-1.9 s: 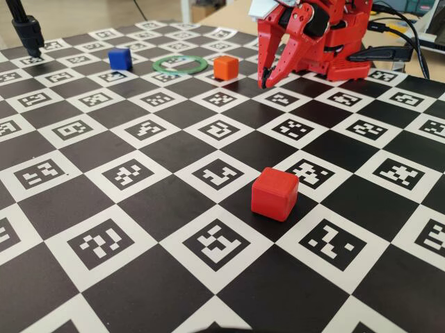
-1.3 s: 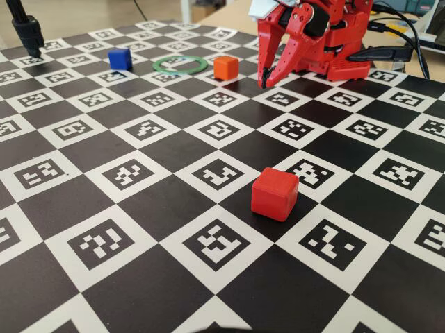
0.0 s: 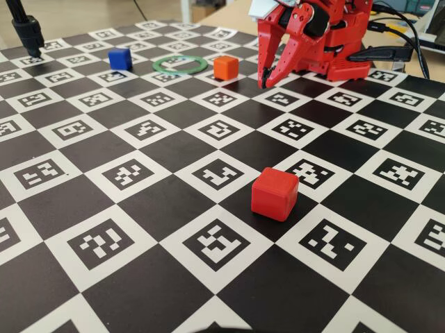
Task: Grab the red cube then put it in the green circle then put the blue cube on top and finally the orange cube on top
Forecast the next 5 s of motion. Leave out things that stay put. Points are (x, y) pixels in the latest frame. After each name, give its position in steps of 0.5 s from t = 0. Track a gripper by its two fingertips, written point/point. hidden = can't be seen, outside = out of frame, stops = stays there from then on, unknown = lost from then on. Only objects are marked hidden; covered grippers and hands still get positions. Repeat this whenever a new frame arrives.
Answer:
red robot gripper: (268, 87)/(261, 87) (268, 87)/(261, 87) (268, 87)/(261, 87) (271, 71)/(266, 72) (280, 32)/(278, 34) outside outside outside (279, 128)/(328, 103) (258, 188)/(313, 154) (241, 221)/(300, 183)

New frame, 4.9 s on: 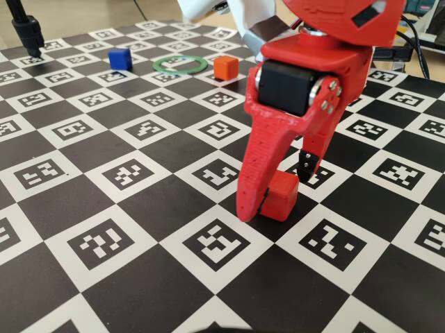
red cube: (275, 194) (275, 194) (275, 194) (275, 194) (275, 194) (275, 194) (279, 194) (293, 148) (244, 66) (204, 1) hidden
red robot gripper: (245, 221)/(303, 182) (225, 224)/(289, 183) (226, 229)/(290, 188) (233, 236)/(289, 190) (241, 242)/(287, 191) (252, 239)/(286, 193) (270, 223)/(291, 192) (286, 178)/(300, 148) (233, 80)/(252, 66) (190, 3)/(213, 0) outside

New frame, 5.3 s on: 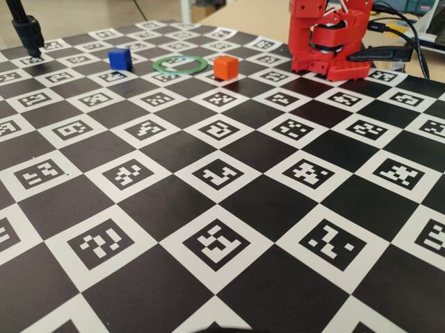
red cube: hidden (195, 6) (193, 15) (192, 27) (191, 40) (186, 49) (182, 49) (180, 51) (178, 52) stops
red robot gripper: outside (184, 16)/(204, 10) (181, 25)/(202, 20) (181, 38)/(201, 33) (181, 51)/(200, 46) (175, 59)/(195, 54) (172, 60)/(191, 55) (170, 61)/(189, 56) (168, 62)/(187, 56) stops

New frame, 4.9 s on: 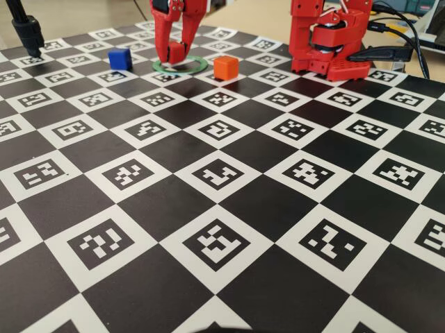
red robot gripper: (164, 62)/(184, 57) (168, 65)/(187, 60) (163, 66)/(188, 60) (159, 68)/(189, 60) (155, 68)/(190, 60) (154, 66)/(191, 59) (147, 52)/(186, 48) (134, 25)/(175, 24) (115, 18)/(160, 19) (103, 27)/(149, 29) (96, 45)/(143, 46)

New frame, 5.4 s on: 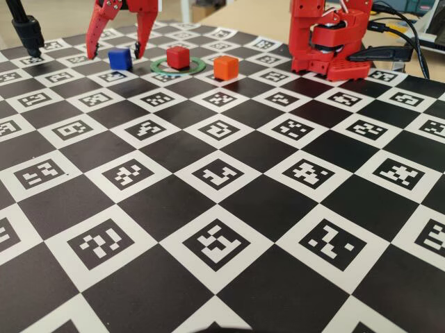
blue cube: (120, 59) (120, 59) (120, 59) (120, 59) (120, 59) (120, 59) (120, 59) (119, 59) (117, 58) (123, 37) (130, 15)
red robot gripper: (91, 59)/(138, 59) (90, 58)/(137, 59) (89, 57)/(137, 59) (88, 55)/(137, 60) (87, 54)/(135, 61) (91, 54)/(133, 62) (96, 56)/(131, 62) (101, 57)/(129, 62) (104, 58)/(128, 62) (111, 36)/(135, 40) (118, 14)/(142, 18)

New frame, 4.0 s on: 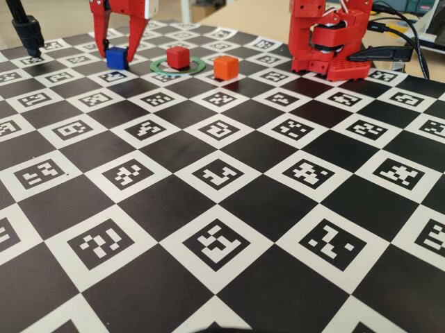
blue cube: (117, 58) (123, 37) (130, 15) (140, 5) (152, 3) (164, 1) (172, 1) (172, 1) (168, 10) (166, 26) (167, 26)
red robot gripper: (104, 58)/(128, 62) (111, 36)/(135, 40) (118, 14)/(142, 18) outside outside outside outside outside (157, 12)/(178, 8) (156, 29)/(177, 24) (157, 29)/(178, 24)

